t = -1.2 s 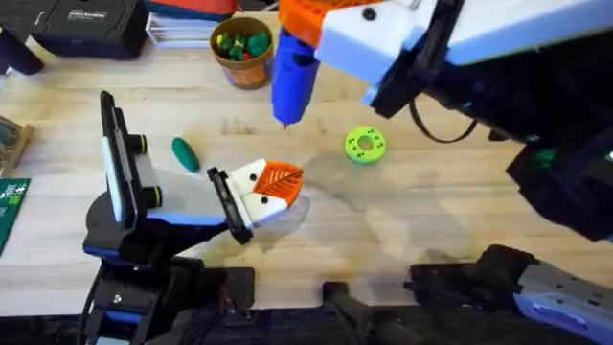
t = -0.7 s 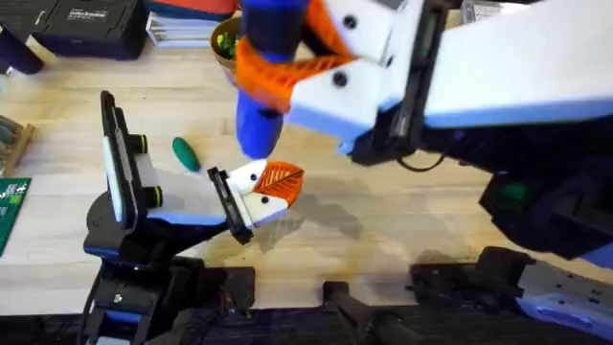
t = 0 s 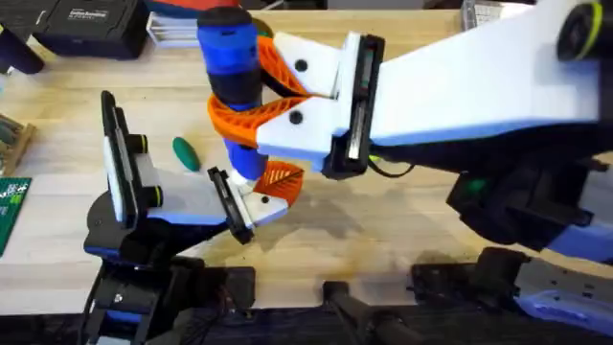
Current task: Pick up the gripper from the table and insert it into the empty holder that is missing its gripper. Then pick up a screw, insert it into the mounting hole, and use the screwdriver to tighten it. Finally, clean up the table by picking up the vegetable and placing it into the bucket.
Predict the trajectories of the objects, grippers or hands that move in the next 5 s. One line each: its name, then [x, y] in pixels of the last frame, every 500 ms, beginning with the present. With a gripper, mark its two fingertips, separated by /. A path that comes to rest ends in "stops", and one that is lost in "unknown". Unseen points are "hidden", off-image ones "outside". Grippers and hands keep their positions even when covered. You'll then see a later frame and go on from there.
blue electric screwdriver: [238, 102] [238, 103] [236, 88] [238, 96] [241, 103] [241, 104] [241, 108] [242, 90] [249, 79] [327, 53] [417, 72]
robot's right gripper: [208, 76]/[208, 76] [208, 77]/[208, 77] [205, 64]/[205, 64] [207, 72]/[207, 72] [211, 78]/[211, 78] [211, 78]/[211, 78] [210, 82]/[210, 82] [212, 75]/[212, 75] [220, 60]/[220, 59] outside [408, 51]/[408, 51]

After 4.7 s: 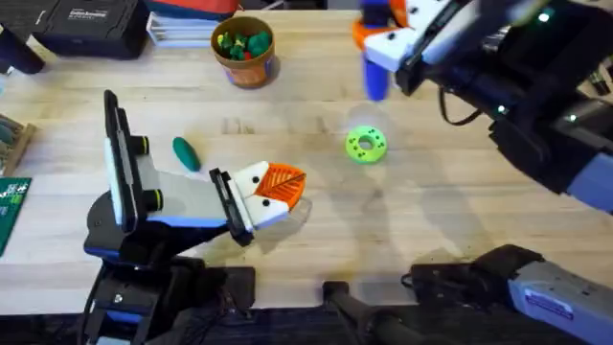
blue electric screwdriver: [375, 36] [431, 84] hidden hidden [423, 97] stops
green toy cucumber: [186, 154] [186, 154] [186, 154] [186, 154] [186, 154] [186, 154] [186, 154] [186, 154] [186, 154] [186, 154] [188, 129]
robot's left gripper: [303, 177]/[303, 177] [303, 177]/[303, 177] [303, 177]/[303, 177] [303, 177]/[303, 177] [290, 154]/[317, 203] [265, 139]/[303, 172] [200, 101]/[256, 105] [164, 142]/[212, 121] [160, 169]/[200, 142] [173, 163]/[199, 144] [191, 147]/[191, 147]
robot's right gripper: [363, 13]/[363, 13] [406, 78]/[406, 78] [394, 102]/[416, 68] [398, 101]/[435, 72] [401, 77]/[450, 49] [404, 73]/[454, 44] [404, 73]/[454, 44] [404, 73]/[454, 45] [404, 73]/[454, 45] [404, 70]/[455, 41] [406, 56]/[460, 25]

